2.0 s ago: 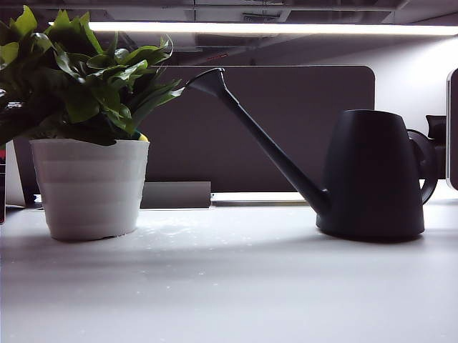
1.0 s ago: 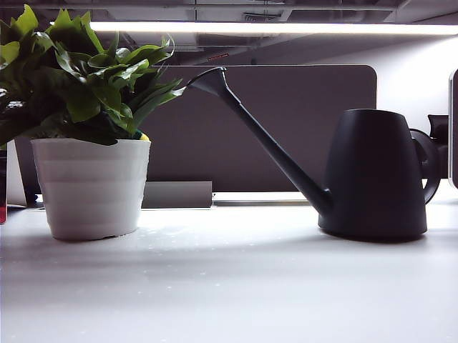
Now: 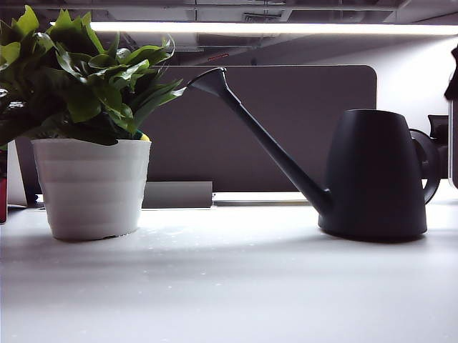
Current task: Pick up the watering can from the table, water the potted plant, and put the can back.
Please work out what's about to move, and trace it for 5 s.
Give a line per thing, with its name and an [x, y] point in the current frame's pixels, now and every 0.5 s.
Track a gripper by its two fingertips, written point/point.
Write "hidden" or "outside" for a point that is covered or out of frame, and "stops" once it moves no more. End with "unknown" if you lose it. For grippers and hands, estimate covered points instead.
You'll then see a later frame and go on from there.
black watering can: [357, 169] [357, 169] [357, 169] [356, 169] [360, 158] [339, 73] [295, 20] [283, 51] [280, 68] [268, 64] [258, 63]
robot's left gripper: outside outside outside outside outside outside outside [10, 13]/[10, 13] [2, 25]/[2, 25] [20, 21]/[20, 21] [16, 25]/[16, 25]
robot's right gripper: [445, 91]/outside [425, 146]/outside [413, 157]/[452, 129] [397, 142]/[428, 122] [410, 146]/[413, 145] [395, 61]/[397, 59] outside [316, 7]/[318, 5] [306, 10]/[307, 7] [287, 5]/[287, 3] outside

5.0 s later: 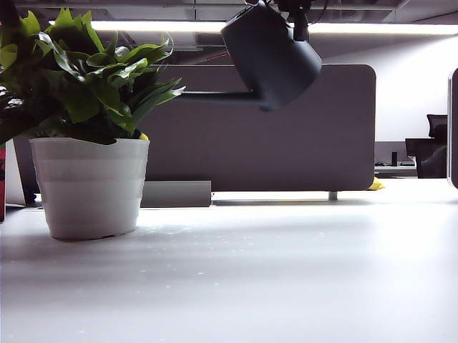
black watering can: [258, 63] [254, 58] [253, 56] [252, 56] [256, 40] [271, 15] [295, 25] [321, 103] [342, 141] [345, 158] [345, 168]
robot's left gripper: [17, 25]/[17, 25] [14, 27]/[14, 27] [14, 28]/[14, 28] [14, 28]/[14, 28] [14, 28]/[14, 28] [29, 5]/[29, 5] outside outside outside outside outside
robot's right gripper: outside outside outside outside outside outside [361, 16]/[363, 15] [400, 96]/[402, 95] [407, 123]/[409, 121] [403, 141]/[405, 139] [402, 141]/[405, 139]

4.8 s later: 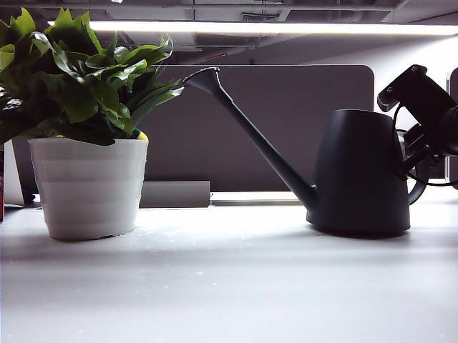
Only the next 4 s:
robot's left gripper: outside outside outside outside outside [53, 138]/[53, 138] [55, 138]/[55, 138] outside outside
robot's right gripper: [402, 141]/[404, 139] [393, 142]/[413, 127] [394, 147]/[418, 129] [437, 84]/[439, 83] outside outside outside outside outside

